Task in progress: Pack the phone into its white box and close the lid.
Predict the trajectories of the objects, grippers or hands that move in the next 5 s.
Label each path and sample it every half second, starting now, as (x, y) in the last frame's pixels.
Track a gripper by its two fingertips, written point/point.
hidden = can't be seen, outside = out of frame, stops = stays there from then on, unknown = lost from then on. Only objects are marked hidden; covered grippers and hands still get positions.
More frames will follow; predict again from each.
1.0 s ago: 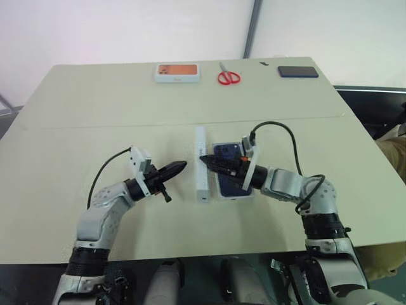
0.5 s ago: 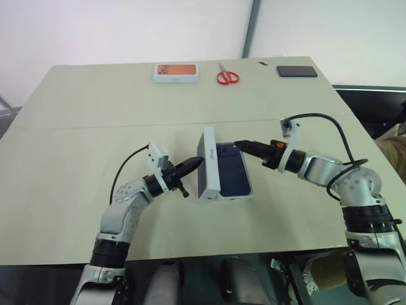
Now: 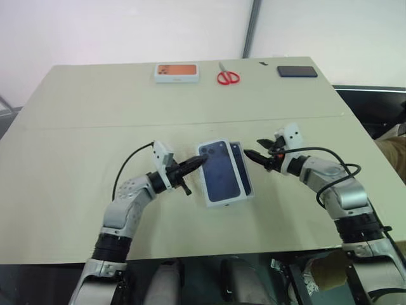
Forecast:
white box lid with blue phone picture: (221, 173) (223, 173) (223, 173) (225, 173) (228, 170) (230, 169) (233, 168) stops
left gripper: (207, 158)/(207, 156) (193, 166)/(192, 165) (202, 170)/(202, 168) (203, 176)/(202, 175) (207, 174)/(206, 172) (209, 170)/(209, 169) (211, 165)/(210, 164) (212, 161)/(211, 160) (210, 154)/(209, 153) (209, 146)/(208, 145) (213, 151)/(211, 149)
right gripper: (244, 151)/(256, 140) (244, 157)/(246, 155) (241, 160)/(243, 158) (243, 159)/(244, 157) (243, 161)/(244, 159) (247, 159)/(248, 157) (248, 157)/(249, 155) (249, 153)/(250, 152) (252, 142)/(254, 141) (252, 135)/(254, 133) (243, 146)/(245, 144)

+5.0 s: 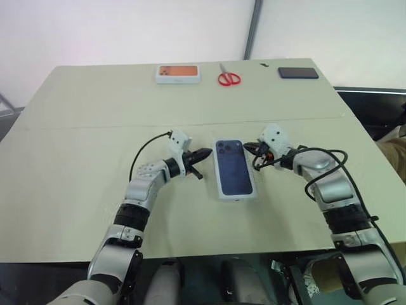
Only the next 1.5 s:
left gripper: (213, 151)/(211, 149) (211, 138)/(210, 137) (218, 153)/(217, 152) (211, 151)/(203, 145)
right gripper: (243, 146)/(245, 144) (240, 148)/(242, 146) (240, 153)/(242, 151) (236, 155)/(243, 145)

